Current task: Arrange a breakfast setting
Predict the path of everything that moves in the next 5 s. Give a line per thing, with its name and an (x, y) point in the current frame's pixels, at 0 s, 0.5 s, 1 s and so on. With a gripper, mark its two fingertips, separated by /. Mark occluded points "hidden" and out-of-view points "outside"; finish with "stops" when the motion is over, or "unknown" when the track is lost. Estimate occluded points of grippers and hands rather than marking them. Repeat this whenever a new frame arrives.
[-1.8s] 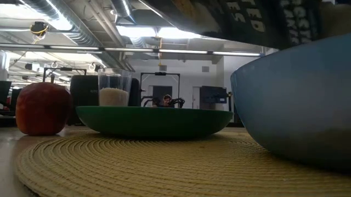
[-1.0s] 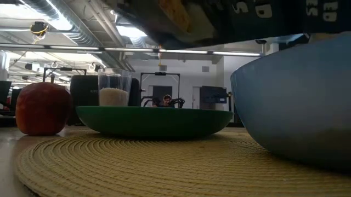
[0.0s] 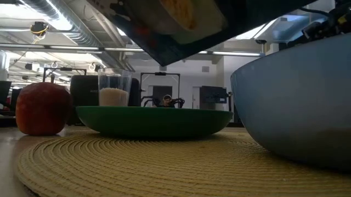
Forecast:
blue Frosted Flakes cereal box: (192, 14) (193, 14) (217, 18) (235, 24) (234, 18) (215, 14) (197, 11) (189, 11) (197, 17) (206, 23) (216, 30)
robot's left gripper: outside outside outside outside outside outside outside outside (176, 4)/(173, 2) (185, 38)/(184, 36) (203, 44)/(203, 42)
robot's right gripper: (272, 67)/(272, 67) (272, 68)/(272, 67) (272, 68)/(272, 67) (272, 68)/(272, 67) (272, 68)/(272, 67) (272, 68)/(272, 67) (272, 68)/(272, 67) (272, 64)/(271, 64) (271, 63)/(271, 62) (271, 63)/(271, 62) (270, 45)/(270, 44)

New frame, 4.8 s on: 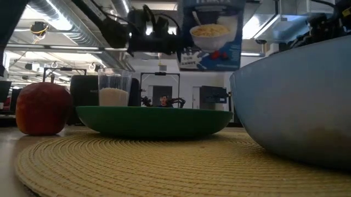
blue Frosted Flakes cereal box: (211, 26) (224, 36) (230, 38) (224, 38) (227, 40) (227, 51) (227, 63) (228, 72) (228, 76) (226, 79) (222, 80)
robot's left gripper: (193, 42)/(193, 40) (212, 53)/(212, 50) (212, 56)/(212, 54) (210, 57)/(211, 55) (211, 58)/(212, 56) (214, 71)/(215, 70) (213, 78)/(215, 78) (211, 81)/(215, 81) (211, 81)/(215, 81) (209, 68)/(213, 66) (208, 66)/(212, 64)
robot's right gripper: (270, 55)/(270, 55) (271, 44)/(272, 44) (270, 33)/(274, 30) (249, 32)/(254, 27) (249, 38)/(253, 35) (240, 54)/(242, 53) (242, 62)/(243, 62) (244, 73)/(244, 72) (246, 77)/(246, 75) (246, 78)/(247, 76) (252, 74)/(254, 69)

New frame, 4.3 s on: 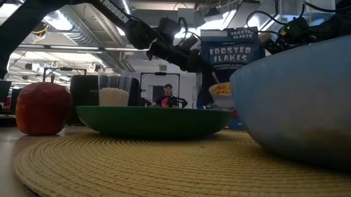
blue Frosted Flakes cereal box: (228, 79) (224, 79) (220, 80) (216, 80) (216, 80) (216, 80) (217, 80) (219, 78) (214, 79) (210, 80) (207, 80)
robot's left gripper: (210, 70)/(214, 69) (209, 68)/(213, 66) (203, 61)/(207, 59) (197, 61)/(202, 60) (198, 61)/(203, 59) (199, 61)/(203, 59) (199, 60)/(204, 58) (207, 49)/(213, 48) (203, 52)/(211, 50) (199, 52)/(209, 50) (196, 51)/(206, 51)
robot's right gripper: (246, 77)/(246, 75) (248, 75)/(251, 70) (253, 69)/(255, 66) (254, 71)/(256, 68) (252, 70)/(255, 66) (253, 70)/(260, 63) (248, 80)/(254, 73) (248, 75)/(255, 68) (243, 72)/(250, 65) (237, 68)/(242, 64) (236, 66)/(241, 60)

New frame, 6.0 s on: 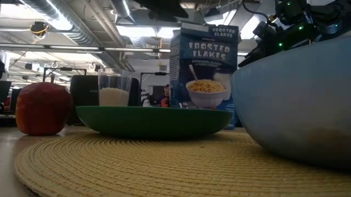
blue Frosted Flakes cereal box: (203, 77) (204, 78) (205, 79) (210, 79) stops
robot's left gripper: (178, 20)/(188, 16) (161, 46)/(172, 50) (168, 49)/(179, 53) (174, 48)/(185, 52) (171, 47)/(182, 53) (156, 29)/(167, 36) (130, 26)/(141, 26) (128, 30)/(135, 31) (116, 21)/(123, 26) (114, 42)/(118, 47) (96, 59)/(97, 59)
robot's right gripper: (240, 63)/(246, 56) (237, 55)/(245, 48) (233, 64)/(240, 56) (235, 64)/(242, 56) (243, 61)/(250, 52) (257, 54)/(264, 44) (251, 30)/(247, 31) outside/(245, 1) outside outside outside

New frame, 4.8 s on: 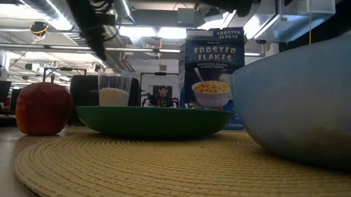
robot's left gripper: (105, 59)/(106, 60) (98, 60)/(100, 59) (95, 71)/(96, 69) (101, 74)/(101, 72) (103, 78)/(103, 77) (103, 78)/(103, 77) (104, 72)/(104, 72) (107, 42)/(107, 42) outside outside outside
robot's right gripper: outside outside outside outside outside outside outside stops

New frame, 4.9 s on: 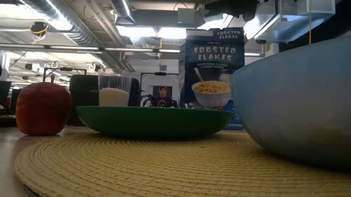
slice of toast: hidden hidden hidden (182, 46) (181, 75) (178, 93) (177, 105) (177, 106) hidden hidden hidden
green plate: (154, 122) (154, 122) (154, 122) (154, 122) (154, 122) (154, 122) (149, 122) (141, 122) stops
robot's left gripper: outside outside outside (181, 28)/(181, 30) (177, 57)/(176, 58) (176, 68)/(174, 69) (185, 95)/(183, 97) (184, 90)/(180, 97) (197, 66)/(188, 79) (178, 9)/(174, 19) outside

